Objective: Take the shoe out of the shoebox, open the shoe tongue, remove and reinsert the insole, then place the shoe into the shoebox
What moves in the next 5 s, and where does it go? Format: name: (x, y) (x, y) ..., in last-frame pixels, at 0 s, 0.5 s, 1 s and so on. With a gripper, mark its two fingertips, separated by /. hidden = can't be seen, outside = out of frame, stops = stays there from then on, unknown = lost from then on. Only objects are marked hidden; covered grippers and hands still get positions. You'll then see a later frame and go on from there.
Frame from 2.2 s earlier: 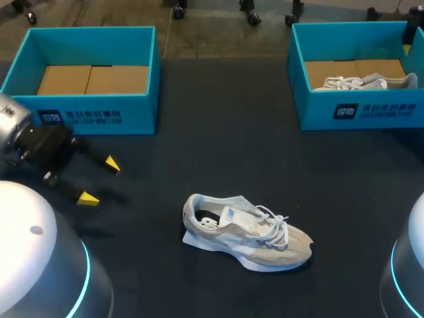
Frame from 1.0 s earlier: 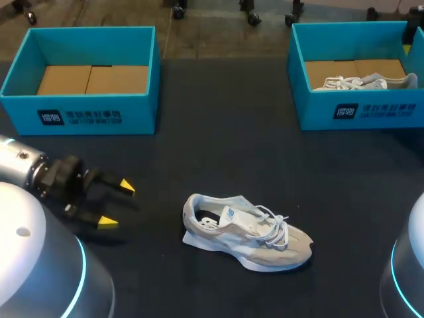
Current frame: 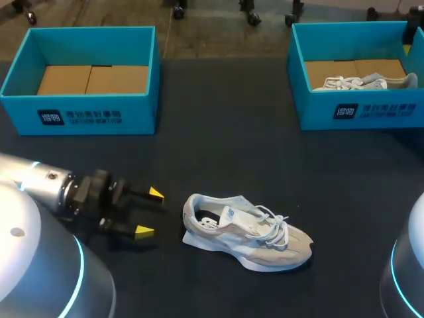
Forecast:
beige and white sneaker: (246, 235) (246, 235) (246, 235) (246, 235) (246, 235) (246, 235) (247, 234) (246, 231) (241, 225) (237, 221) (238, 220)
black insole with white logo: (244, 237) (244, 237) (244, 237) (244, 237) (244, 237) (244, 237) (244, 237) (244, 233) (240, 227) (237, 223) (237, 222)
robot's left gripper: (162, 201)/(153, 230) (179, 201)/(168, 229) (189, 202)/(178, 230) (198, 205)/(186, 233) (205, 208)/(193, 236) (210, 210)/(199, 239) (216, 212)/(204, 241) (215, 210)/(207, 236) (204, 205)/(200, 232) stops

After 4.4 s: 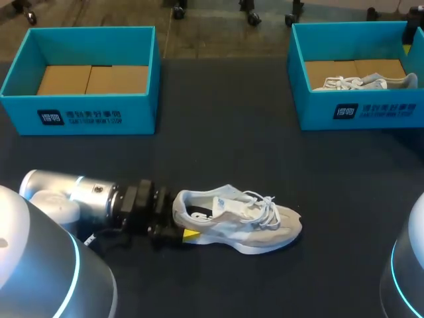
robot's right gripper: (409, 54)/outside (409, 54)/outside (397, 58)/outside (361, 81)/(400, 88) (353, 87)/(392, 93) (291, 133)/(332, 137) (286, 145)/(326, 152) (256, 153)/(296, 164) (240, 159)/(279, 169) (216, 181)/(255, 187) (204, 190)/(243, 192)

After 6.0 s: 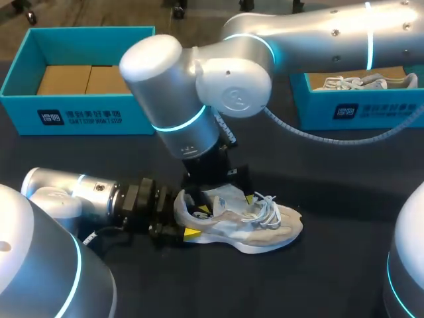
robot's right gripper: (212, 211)/(248, 203) (218, 211)/(253, 202) (233, 207)/(268, 200) (238, 202)/(254, 201) (249, 201)/(251, 201) (277, 201)/(278, 201) (291, 211)/(292, 211) (293, 211)/(298, 214) (297, 190)/(320, 200) (291, 160)/(306, 161) (274, 162)/(274, 162)

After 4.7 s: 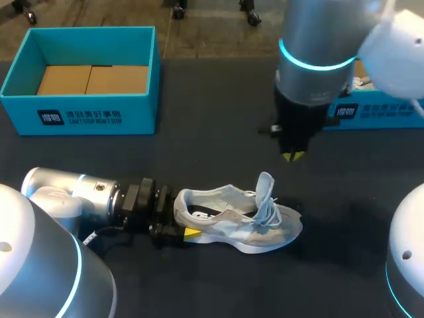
robot's right gripper: (288, 158)/(291, 158) (270, 163)/(270, 163) (259, 161)/(259, 161) (243, 162)/(243, 162) (217, 180)/(217, 180) (213, 186)/(213, 186) (208, 198)/(208, 198) (213, 204)/(213, 204) (221, 208)/(221, 208) (223, 209)/(223, 209) (232, 209)/(232, 209)

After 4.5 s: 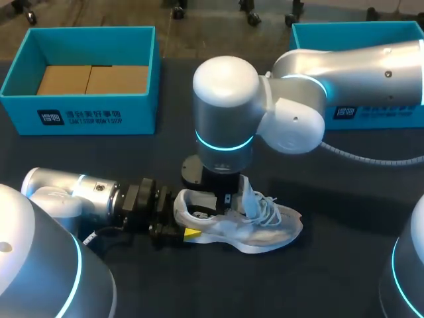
black insole with white logo: (237, 222) (237, 222) (237, 222) (237, 222) (237, 223) (237, 224) (235, 221) (231, 216) (222, 213) (217, 211) (217, 210)
robot's right gripper: (223, 209)/(223, 209) (232, 209)/(232, 209) (238, 215)/(240, 204) (235, 220)/(236, 209) (232, 228)/(234, 218) (232, 228)/(232, 228) (237, 217)/(237, 216) (238, 208)/(238, 208) (224, 206)/(224, 206) (220, 203)/(217, 187) (217, 201)/(214, 191)

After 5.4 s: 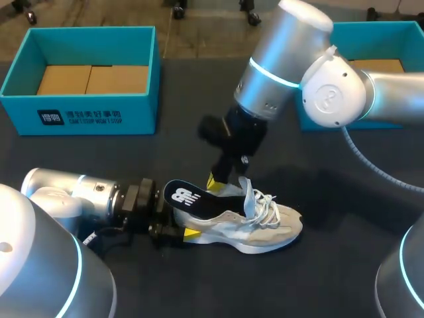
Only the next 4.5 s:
black insole with white logo: (217, 210) (217, 210) (217, 210) (217, 210) (217, 210) (217, 210) (215, 206) (209, 196) (201, 174) (213, 154)
robot's right gripper: (212, 191)/(212, 190) (211, 185)/(211, 185) (209, 187)/(208, 184) (208, 193)/(203, 185) (207, 198)/(202, 192) (205, 204)/(201, 201) (198, 208)/(197, 207) (191, 186)/(190, 186) (186, 173)/(185, 172) (203, 144)/(203, 144)

